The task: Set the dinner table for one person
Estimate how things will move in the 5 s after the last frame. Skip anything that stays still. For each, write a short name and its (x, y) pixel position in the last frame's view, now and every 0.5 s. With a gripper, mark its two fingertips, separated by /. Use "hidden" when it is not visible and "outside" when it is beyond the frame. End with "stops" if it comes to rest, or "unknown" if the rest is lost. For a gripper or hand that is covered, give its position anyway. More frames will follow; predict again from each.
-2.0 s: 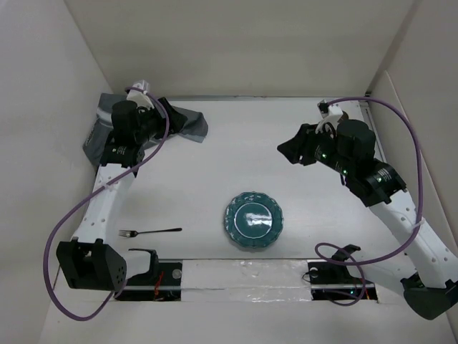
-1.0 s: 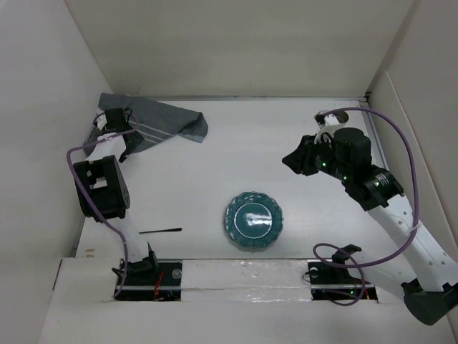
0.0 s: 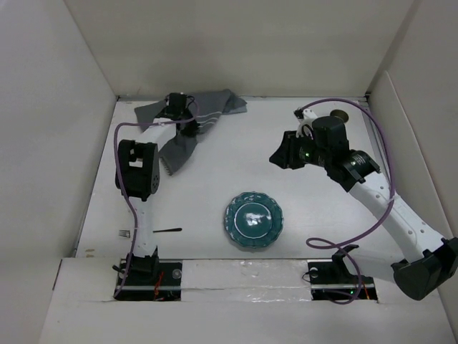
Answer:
gray striped cloth placemat: (188, 124) (194, 125) (200, 126) (201, 126) (202, 125) (204, 123) (190, 142) (184, 147) stops
robot's left gripper: (196, 130)/(197, 129) (190, 140)/(194, 138) (175, 188)/(184, 178) (177, 182)/(182, 172) (174, 169)/(175, 168) (158, 136)/(159, 136) (164, 115)/(165, 115) (165, 118)/(166, 118) (162, 121)/(163, 120) (163, 124)/(164, 124) (159, 124)/(161, 124)
robot's right gripper: (269, 159)/(275, 157) (270, 158)/(270, 158) (267, 168)/(267, 168) (270, 175)/(270, 175) (267, 174)/(276, 172) (250, 169)/(264, 169) (225, 154)/(239, 159) (207, 143)/(218, 149) (208, 133)/(219, 143) (203, 138)/(214, 146) (211, 148)/(215, 151)

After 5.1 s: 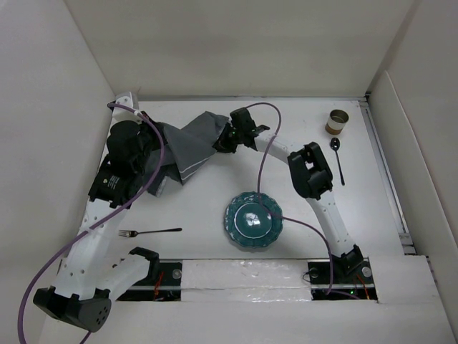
gray striped cloth placemat: (182, 148) (196, 132) (232, 99) (226, 134) (223, 143) (222, 143) (222, 143) (226, 138) (256, 119) (240, 143) (239, 145)
robot's left gripper: (159, 124)/(160, 124) (151, 112)/(153, 111) (162, 123)/(163, 122) (160, 144)/(161, 143) (161, 148)/(162, 147) (163, 150)/(164, 149) (163, 150)/(164, 149) (153, 120)/(154, 120) (125, 58)/(126, 57) (164, 70)/(165, 70) (152, 64)/(153, 64)
robot's right gripper: (212, 149)/(212, 150) (226, 102)/(226, 102) (258, 62)/(267, 65) (263, 145)/(263, 145) (281, 183)/(292, 187) (277, 177)/(283, 182) (281, 179)/(281, 179) (301, 121)/(301, 121) (377, 56)/(377, 56) (321, 71)/(321, 71) (332, 64)/(332, 64)

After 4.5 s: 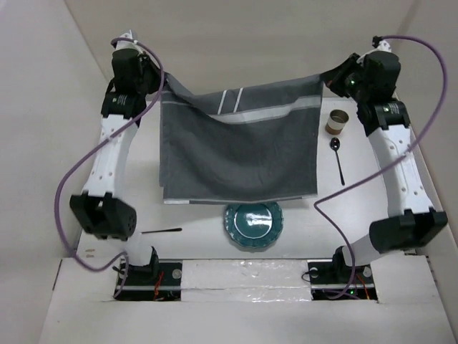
gray striped cloth placemat: (240, 143) (239, 145) (239, 147) (239, 149) (240, 149) (240, 153) stops
teal scalloped plate: (253, 219) (253, 219) (253, 219) (253, 219) (253, 219) (253, 219) (253, 219) (253, 219) (247, 220) (240, 193) (229, 156)
robot's left gripper: (163, 73)/(164, 72) (150, 56)/(151, 55) (173, 160)/(173, 159) (170, 173)/(171, 172) (172, 168)/(172, 167) (170, 188)/(179, 181) (172, 153)/(173, 152) (205, 146)/(209, 145) (198, 140)/(202, 139) (184, 119)/(190, 118) (188, 137)/(193, 136)
robot's right gripper: (324, 73)/(324, 73) (335, 50)/(335, 50) (305, 160)/(305, 160) (306, 176)/(306, 176) (308, 161)/(308, 161) (306, 175)/(317, 184) (281, 206)/(294, 211) (270, 213)/(277, 217) (269, 219)/(270, 219) (259, 181)/(260, 182) (248, 142)/(248, 142)

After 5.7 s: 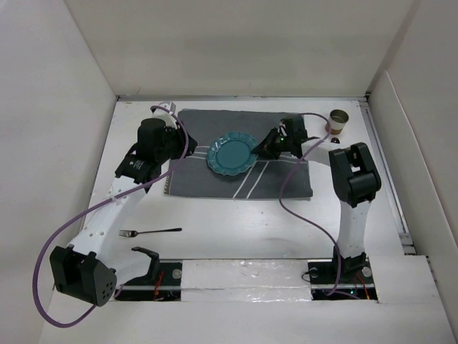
white and brown cup: (337, 122) (337, 122) (337, 122) (337, 121) (327, 116) (290, 103) (290, 120) stops
robot's left gripper: (190, 143)/(195, 142) (188, 147)/(190, 147) (185, 149)/(188, 149) (186, 147)/(189, 147) (188, 147)/(192, 147) (192, 147)/(195, 147) (192, 147)/(195, 147) (197, 149)/(199, 149) (202, 149)/(203, 149) (201, 150)/(202, 150) (202, 154)/(203, 154)
robot's right gripper: (252, 152)/(253, 153) (281, 139)/(283, 141) (345, 99)/(351, 105) (348, 124)/(352, 128) (341, 114)/(341, 114) (299, 104)/(299, 104) (302, 118)/(302, 119) (305, 116)/(310, 118) (335, 146)/(344, 152) (337, 158)/(346, 163) (340, 160)/(340, 160)

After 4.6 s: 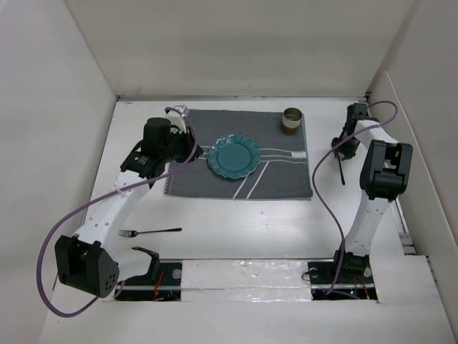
black spoon: (339, 160) (339, 163) (286, 151) (271, 156) stops
black fork: (150, 231) (150, 231) (150, 231) (150, 231) (150, 231) (150, 231) (150, 231) (148, 228) (157, 220) (186, 150) (193, 145)
robot's left gripper: (202, 150)/(203, 150) (202, 156)/(203, 156) (196, 155)/(201, 153) (179, 166)/(183, 163) (170, 166)/(173, 164) (164, 124)/(166, 122) (150, 123)/(156, 121) (162, 137)/(169, 136) (157, 140)/(164, 138) (154, 159)/(162, 156) (162, 165)/(170, 162)
robot's right gripper: (339, 157)/(344, 160) (341, 163)/(341, 163) (288, 143)/(288, 143) (272, 153)/(272, 153) (267, 149)/(274, 150) (196, 188)/(200, 185) (156, 229)/(162, 216) (152, 230)/(155, 222) (161, 221)/(161, 221) (186, 143)/(186, 143) (196, 153)/(196, 153)

